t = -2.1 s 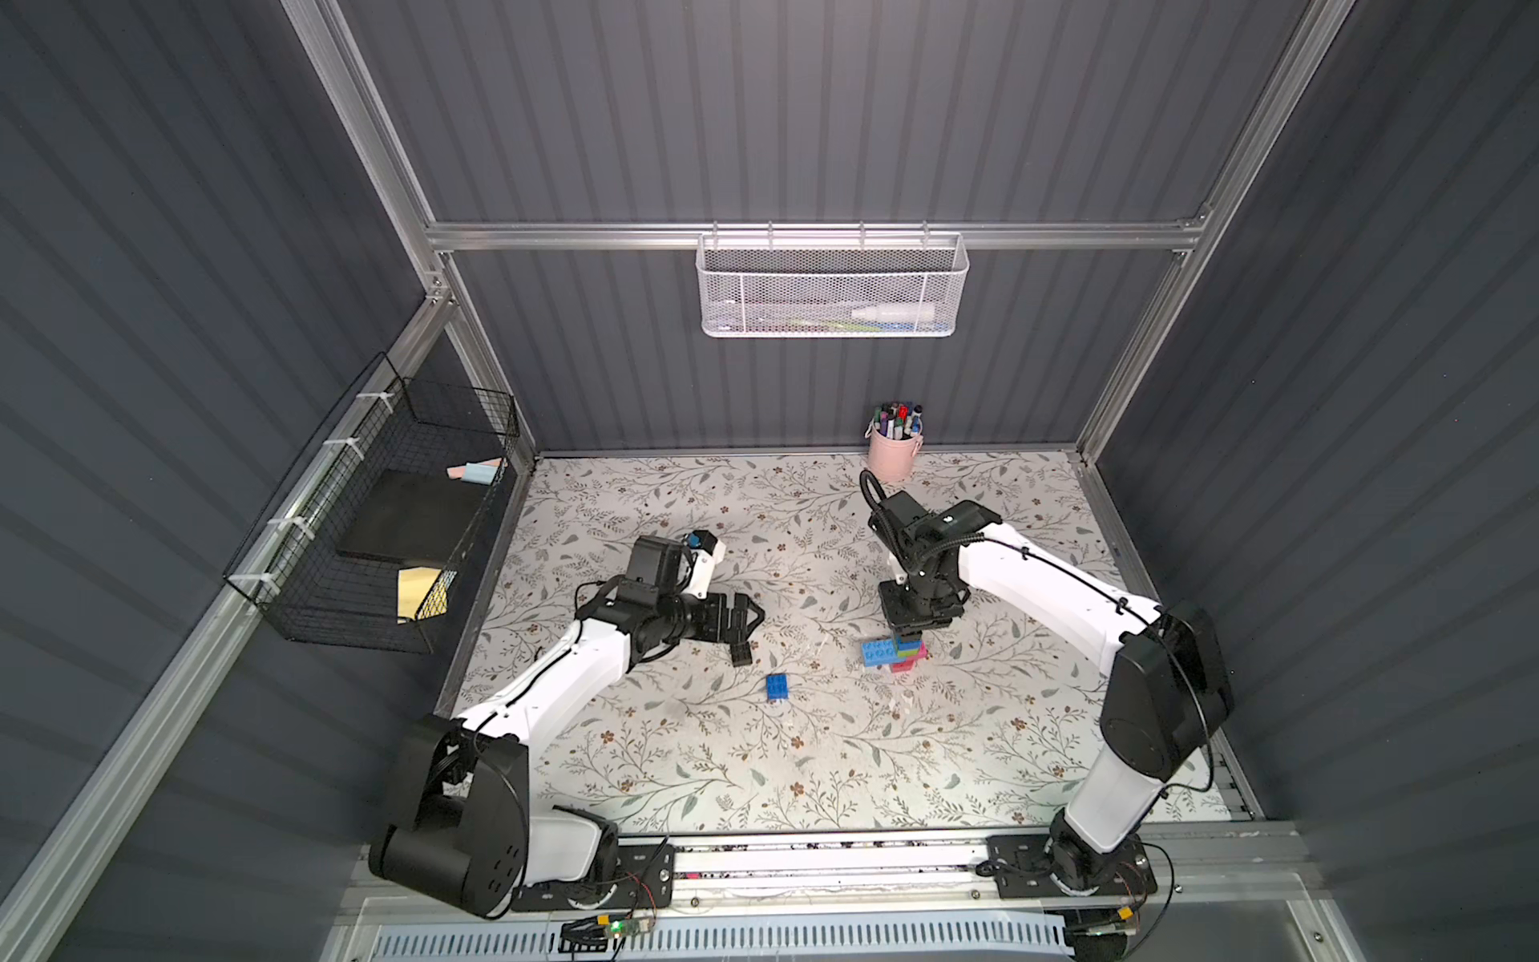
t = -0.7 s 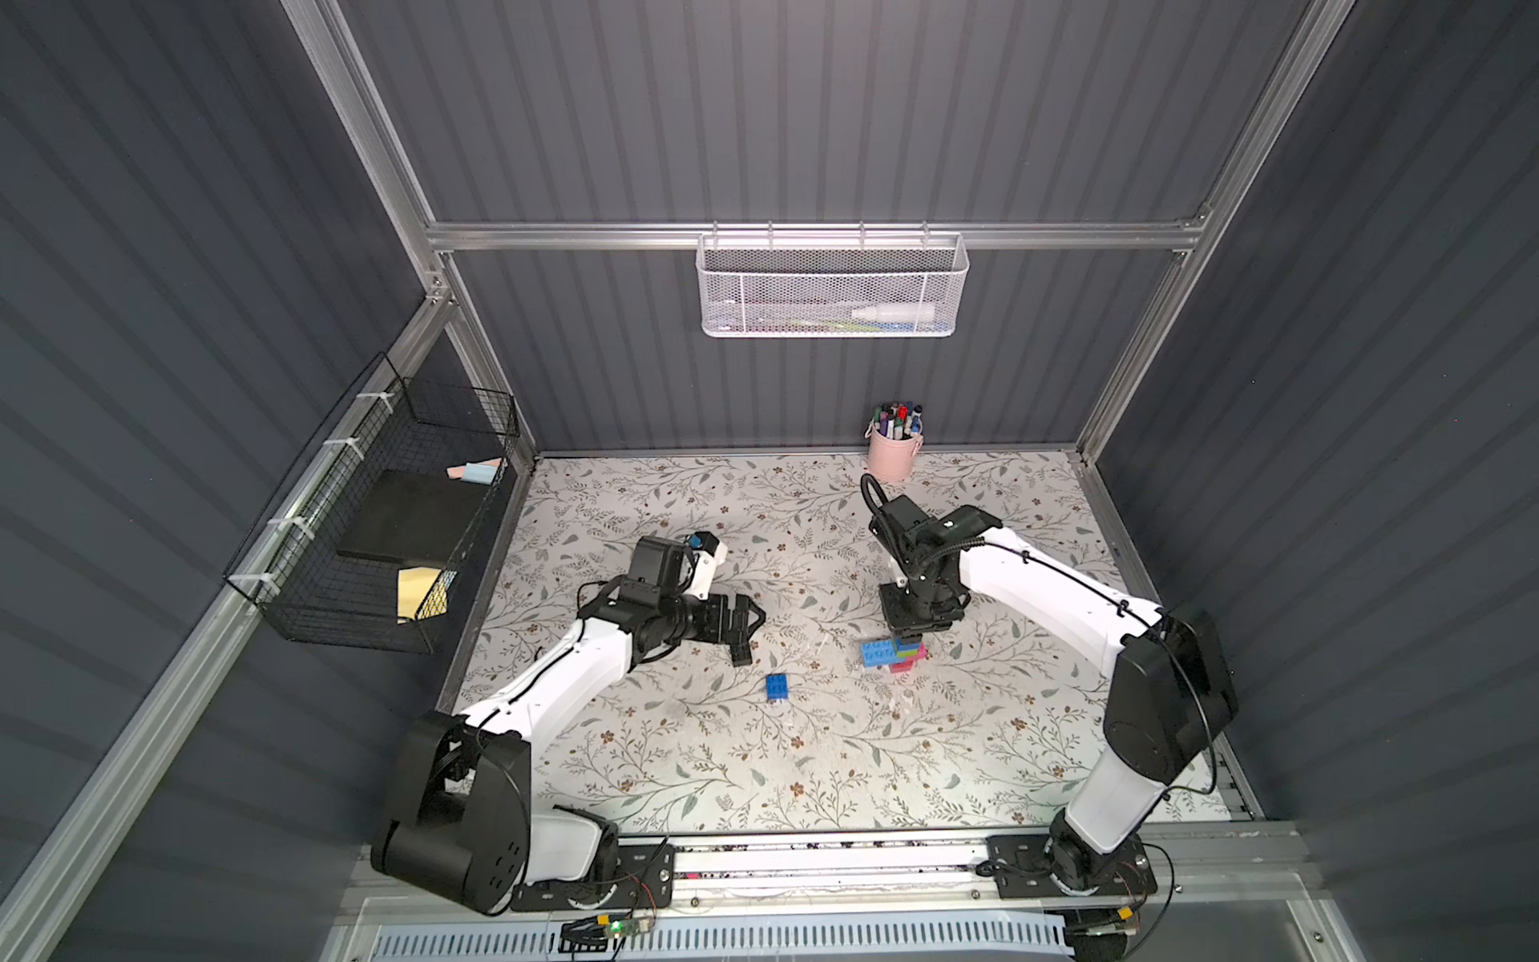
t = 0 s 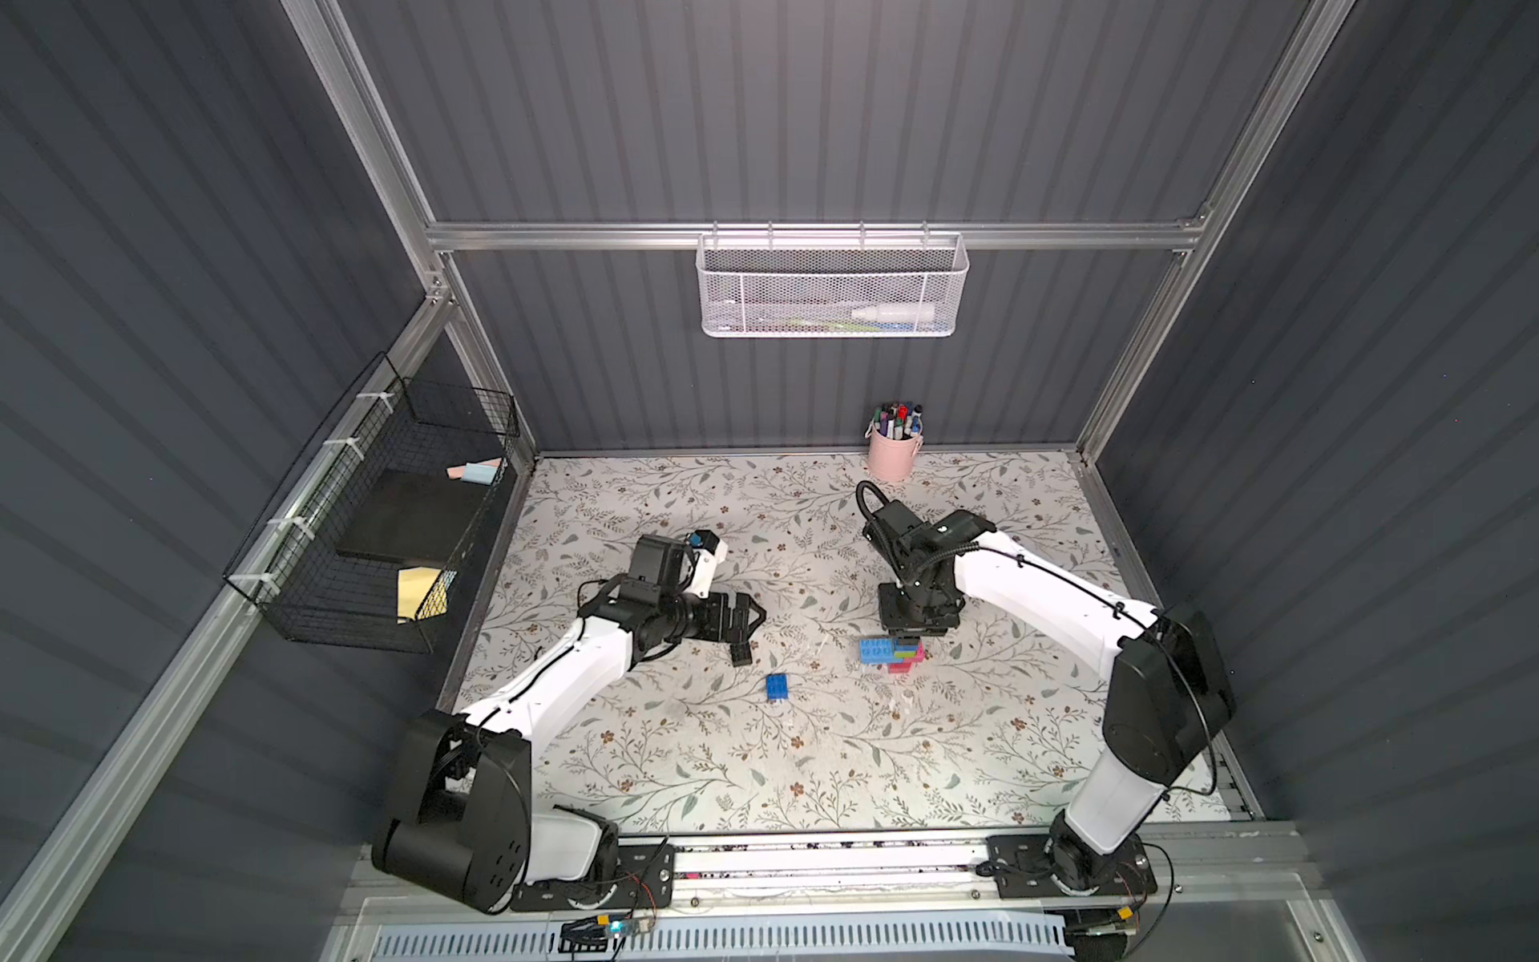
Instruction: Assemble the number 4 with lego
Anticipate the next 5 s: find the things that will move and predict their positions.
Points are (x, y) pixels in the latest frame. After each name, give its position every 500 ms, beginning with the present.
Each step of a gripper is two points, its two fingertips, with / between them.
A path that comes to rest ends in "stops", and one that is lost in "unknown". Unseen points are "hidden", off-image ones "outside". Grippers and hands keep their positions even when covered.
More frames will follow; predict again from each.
robot's left gripper: (718, 611)/(766, 616) (717, 612)/(765, 617) (716, 610)/(764, 616) (713, 616)/(762, 622) (710, 619)/(760, 625) (710, 620)/(759, 626) (705, 628)/(754, 632) (722, 641)/(758, 641) (730, 648)/(756, 648) stops
robot's right gripper: (893, 636)/(915, 636) (888, 636)/(910, 637) (869, 630)/(890, 630) (864, 630)/(885, 629) (859, 643)/(887, 642) (853, 644)/(891, 643) (852, 625)/(902, 623) (890, 617)/(946, 619) (908, 624)/(965, 629) stops

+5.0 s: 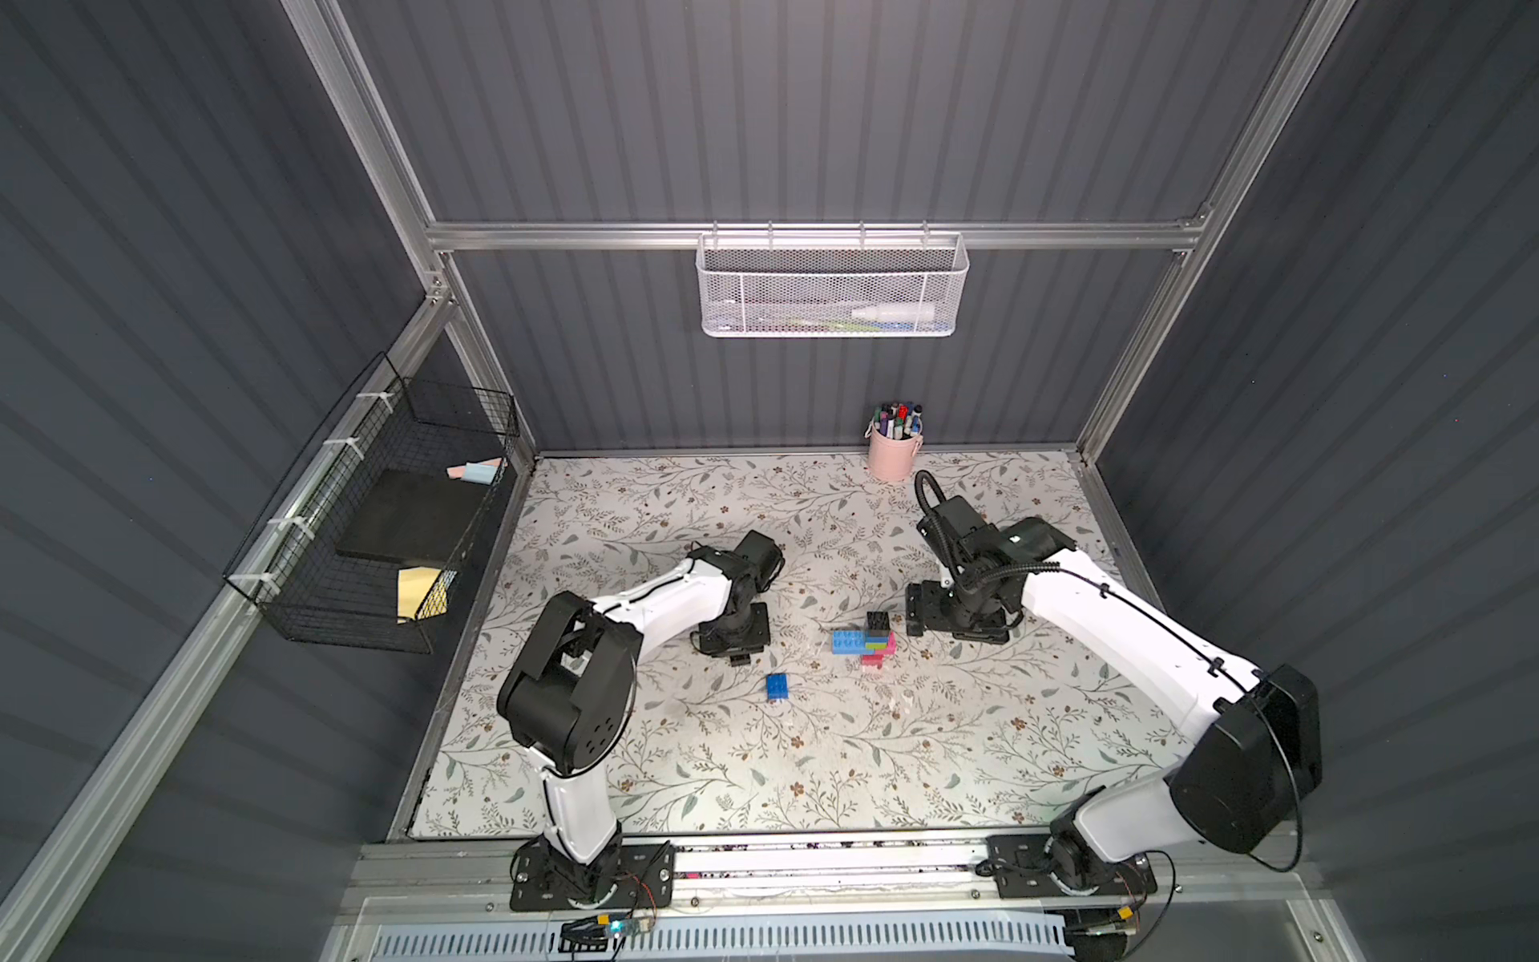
black lego brick: (741, 654) (738, 654) (745, 647) (791, 618) (823, 618) (843, 624) stops
robot's left gripper: (731, 652)/(752, 649) (734, 653)/(749, 651) (739, 646)/(753, 644) (792, 611)/(807, 609) (821, 607)/(836, 606) (842, 623)/(857, 623) stops
robot's right gripper: (909, 628)/(966, 634) (910, 628)/(967, 634) (901, 627)/(960, 635) (884, 621)/(940, 629) (881, 623)/(931, 630) stops

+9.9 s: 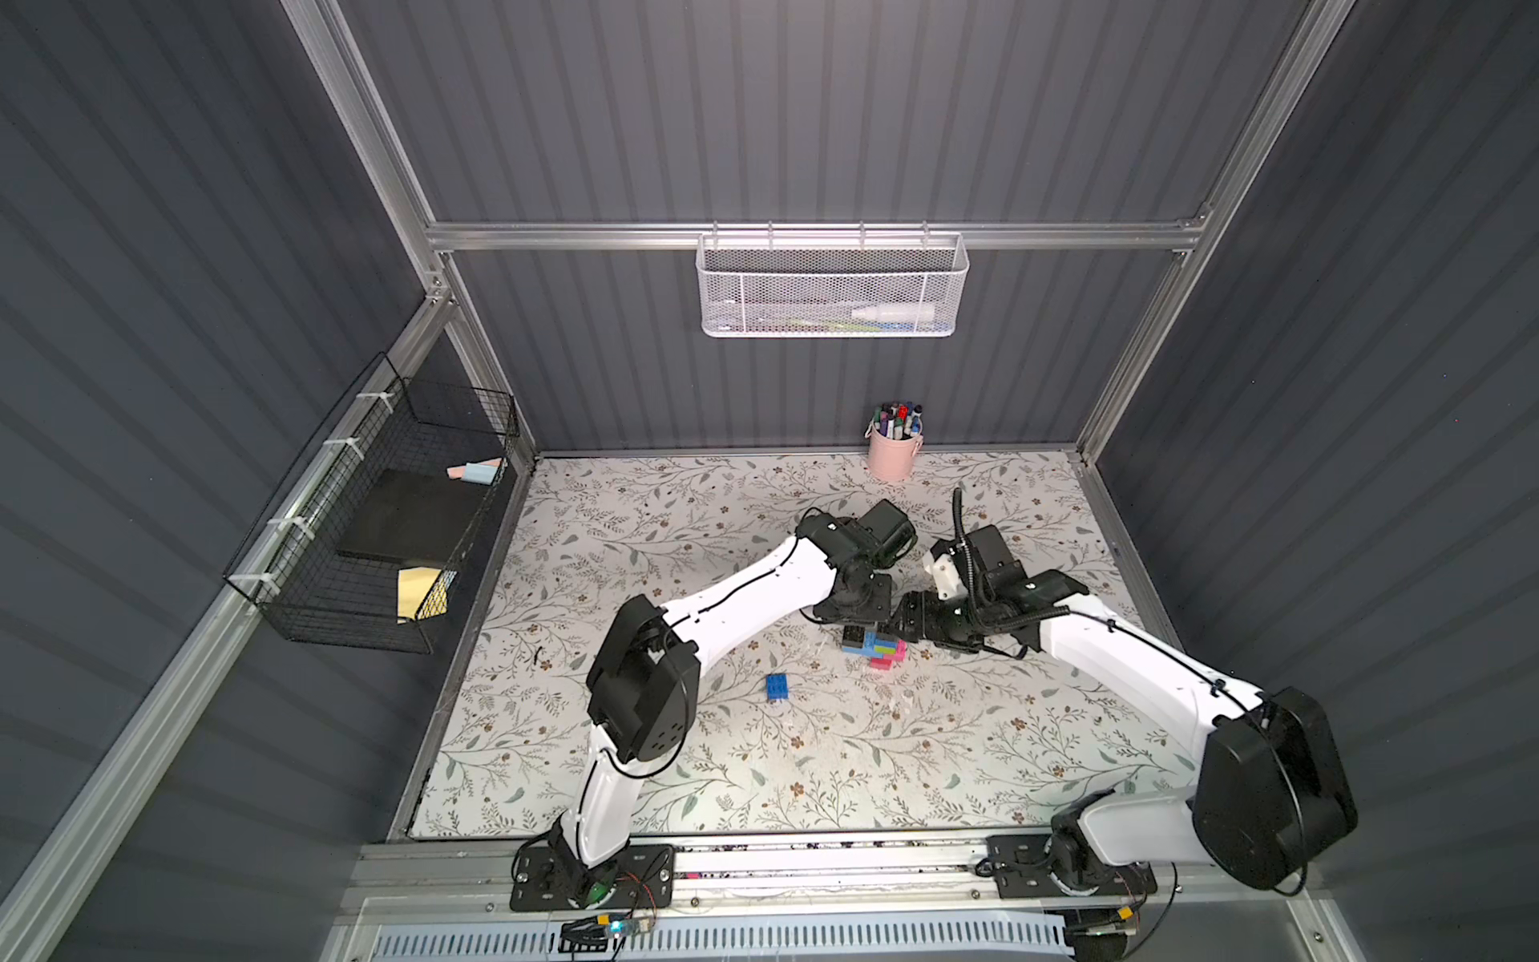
robot's left gripper: (857, 617)/(867, 618) (858, 620)/(862, 620) (859, 625)/(861, 625) (853, 624)/(869, 625) (823, 604)/(863, 611) (756, 693)/(797, 701) (770, 678)/(800, 681) stops

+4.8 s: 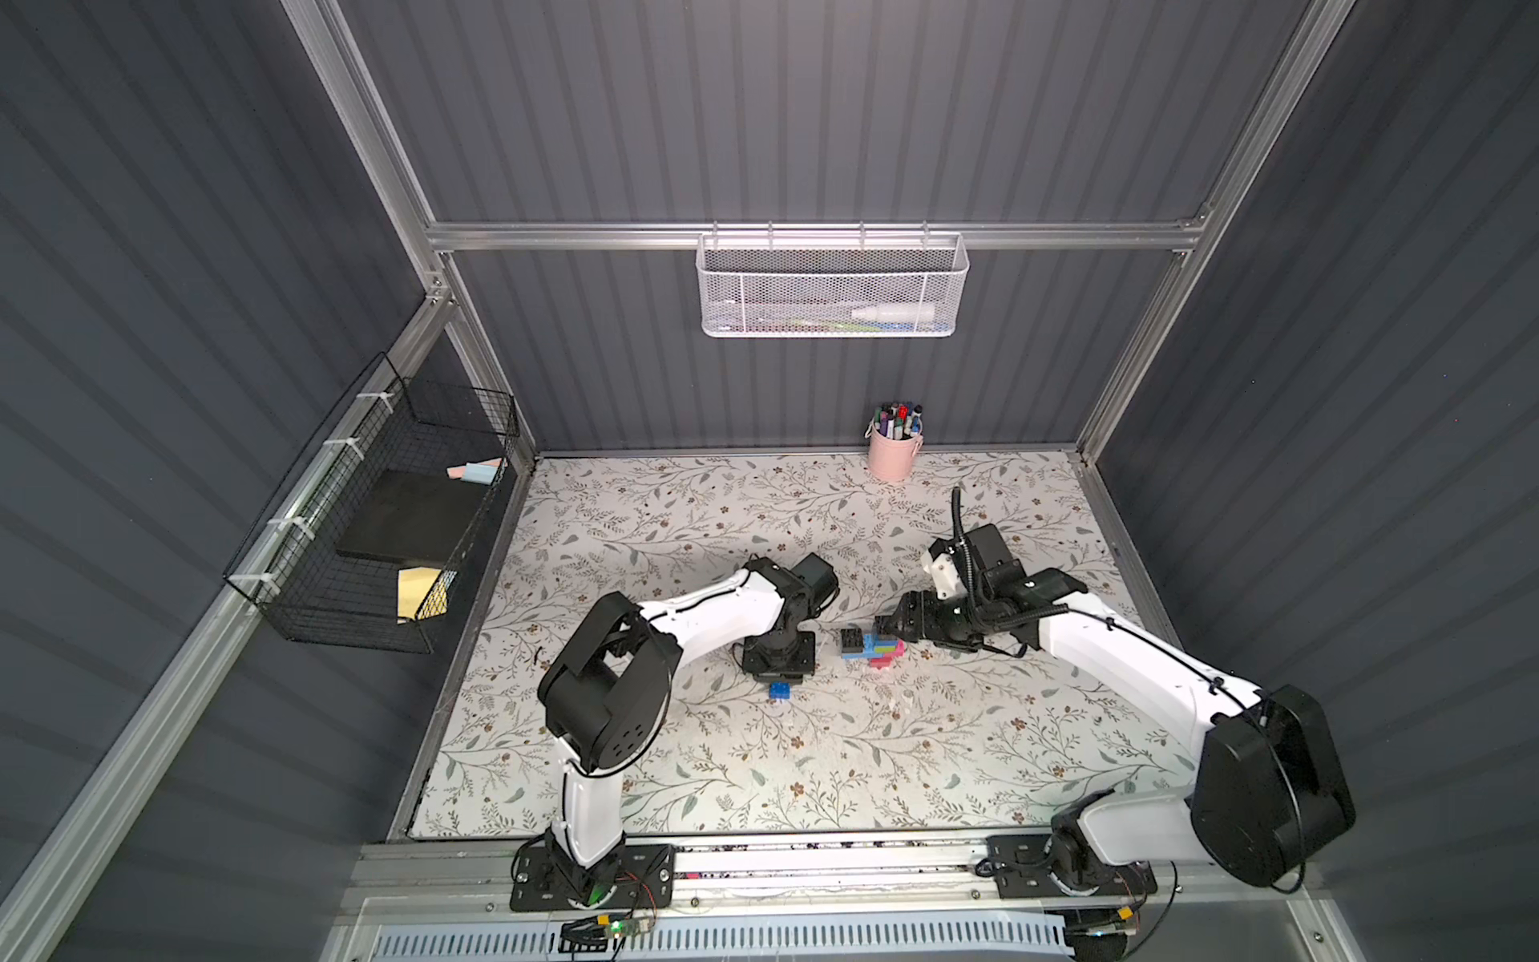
blue lego brick: (779, 685) (782, 681) (799, 645) (819, 624) (837, 625) (845, 632) stops
robot's left gripper: (775, 682)/(790, 682) (778, 678)/(792, 678) (794, 638)/(808, 638) (812, 617)/(826, 616) (837, 615)/(851, 614) (842, 625)/(857, 624) stops

